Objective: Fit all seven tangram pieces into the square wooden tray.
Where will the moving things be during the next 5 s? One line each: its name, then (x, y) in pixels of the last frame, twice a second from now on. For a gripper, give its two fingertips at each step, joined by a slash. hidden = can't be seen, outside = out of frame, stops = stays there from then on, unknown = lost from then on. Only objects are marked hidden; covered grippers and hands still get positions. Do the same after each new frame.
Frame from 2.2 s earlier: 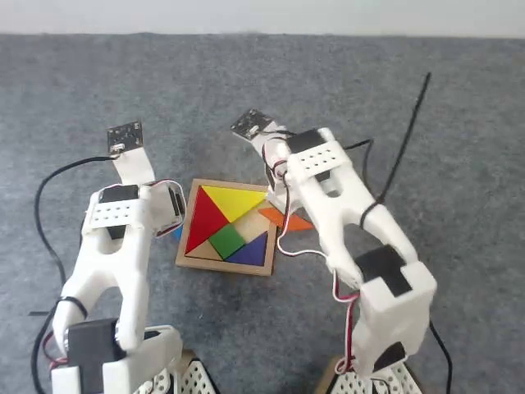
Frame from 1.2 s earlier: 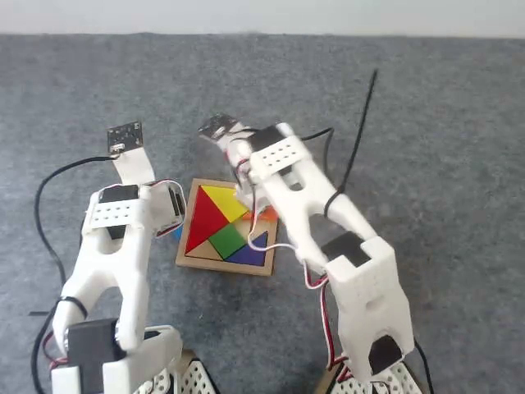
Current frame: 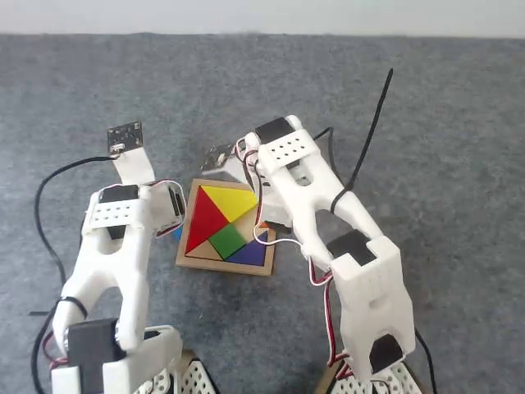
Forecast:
orange parallelogram piece: (275, 216) (272, 213) (275, 213) (274, 206) (273, 202) (267, 209) (258, 217) (249, 226) (244, 220) (248, 223) (249, 224)
left gripper: (148, 227)/(182, 218) (148, 227)/(182, 218) (148, 227)/(182, 218) (148, 227)/(182, 218) (143, 227)/(177, 218) (126, 230)/(160, 217) (120, 231)/(154, 217) (115, 232)/(148, 217) stops
right gripper: (272, 224)/(281, 206) (271, 222)/(276, 204) (272, 222)/(281, 204) (268, 212)/(282, 199) (266, 208)/(281, 195) (266, 217)/(270, 199) (260, 225)/(257, 208) (255, 233)/(244, 216) (248, 229)/(243, 210) (253, 231)/(244, 213) (255, 231)/(243, 216)

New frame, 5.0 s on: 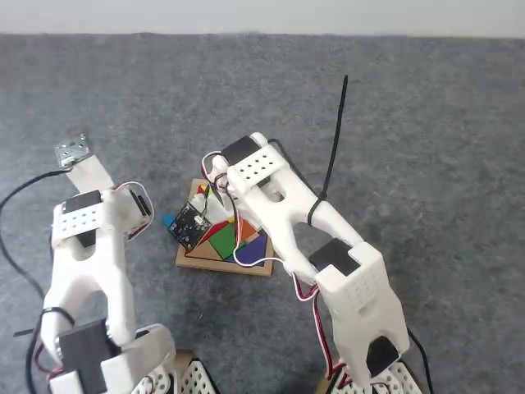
orange parallelogram piece: (249, 224) (238, 194) (223, 156) hidden (280, 47) (229, 143) (228, 156) (228, 169) (227, 176) (226, 181) (221, 195)
left gripper: (115, 232)/(148, 217) (115, 232)/(148, 217) (115, 232)/(148, 217) (134, 223)/(169, 212) (177, 196)/(217, 190) (207, 168)/(250, 161) (198, 178)/(241, 182) (189, 187)/(232, 203) (182, 193)/(226, 215) (181, 195)/(227, 214) (183, 198)/(232, 215)
right gripper: (255, 231)/(243, 216) (240, 204)/(237, 185) (224, 125)/(238, 106) (247, 37)/(279, 28) (248, 47)/(293, 40) (200, 151)/(243, 127) (201, 163)/(238, 140) (201, 175)/(232, 152) (201, 182)/(229, 159) (199, 187)/(226, 164) (195, 202)/(221, 178)

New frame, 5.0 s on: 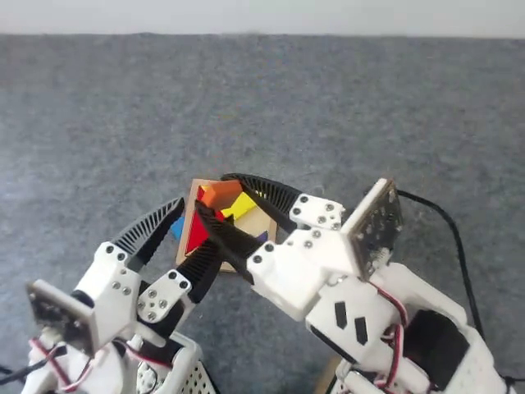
orange parallelogram piece: (221, 195) (219, 205) (224, 216) (233, 236) (247, 195) hidden hidden hidden hidden (270, 204) hidden
left gripper: (183, 198)/(232, 215) (182, 198)/(232, 215) (182, 196)/(232, 213) (175, 190)/(226, 204) (154, 186)/(204, 195) (122, 192)/(166, 189) (123, 207)/(162, 201) (127, 212)/(165, 205) stops
right gripper: (195, 201)/(221, 177) (194, 213)/(220, 187) (200, 222)/(223, 198) (208, 237)/(226, 218) (235, 199)/(246, 185) (256, 207)/(267, 195) (266, 218)/(278, 206) (265, 217)/(276, 205) (260, 215)/(272, 203) (263, 212)/(275, 200) (256, 216)/(269, 204)

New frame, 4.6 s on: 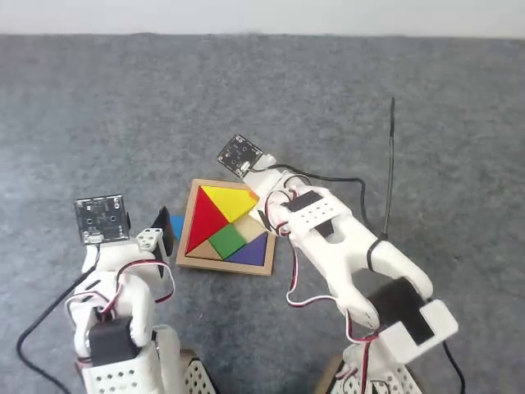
orange parallelogram piece: (270, 204) hidden hidden hidden (272, 212) (267, 215) (262, 218) hidden hidden (269, 218) (270, 213)
right gripper: (263, 211)/(276, 199) (254, 218)/(267, 205) (256, 219)/(269, 207) (261, 219)/(274, 206) (266, 218)/(279, 206) (260, 221)/(274, 208) (255, 223)/(269, 211) (249, 226)/(263, 214) (248, 228)/(262, 216) (262, 222)/(277, 210) (262, 216)/(278, 206)

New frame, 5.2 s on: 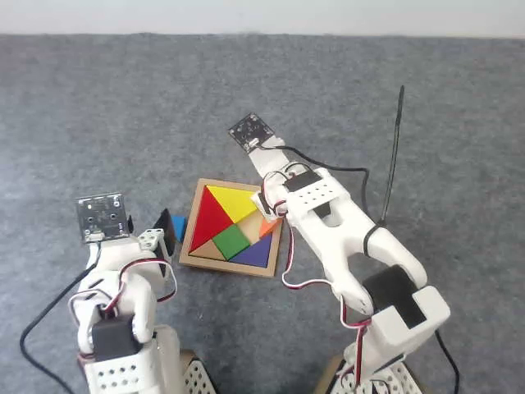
small blue triangle piece: (176, 226) (176, 226) (176, 226) (176, 226) (176, 226) (176, 226) (176, 226) (176, 226) (176, 227) (173, 226) (170, 238)
left gripper: (130, 215)/(167, 209) (130, 215)/(167, 209) (130, 215)/(167, 209) (130, 215)/(167, 209) (130, 215)/(167, 209) (133, 215)/(171, 209) (145, 218)/(181, 214) (154, 222)/(190, 214) (158, 227)/(194, 213) (157, 230)/(190, 214) (152, 229)/(183, 217)
right gripper: (263, 219)/(279, 209) (259, 218)/(276, 210) (259, 223)/(275, 212) (260, 227)/(275, 215) (268, 231)/(283, 219) (289, 230)/(305, 219) (303, 229)/(318, 219) stops

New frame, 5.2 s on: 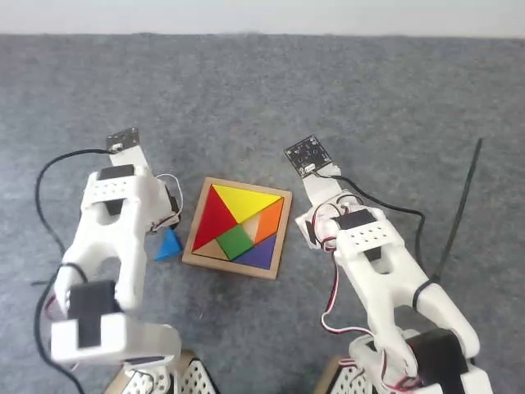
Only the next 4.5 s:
left gripper: (148, 231)/(178, 220) (152, 240)/(186, 238) (143, 241)/(175, 242) (142, 233)/(173, 246) (147, 230)/(168, 258) (151, 229)/(162, 270) (153, 230)/(158, 277) (156, 229)/(162, 274) (163, 225)/(170, 268) (161, 227)/(167, 269)
right gripper: (304, 230)/(319, 219) (298, 231)/(314, 220) (296, 231)/(312, 221) (296, 231)/(312, 221) (296, 231)/(312, 221) (296, 231)/(312, 221) (290, 233)/(306, 222) (281, 237)/(296, 225) stops

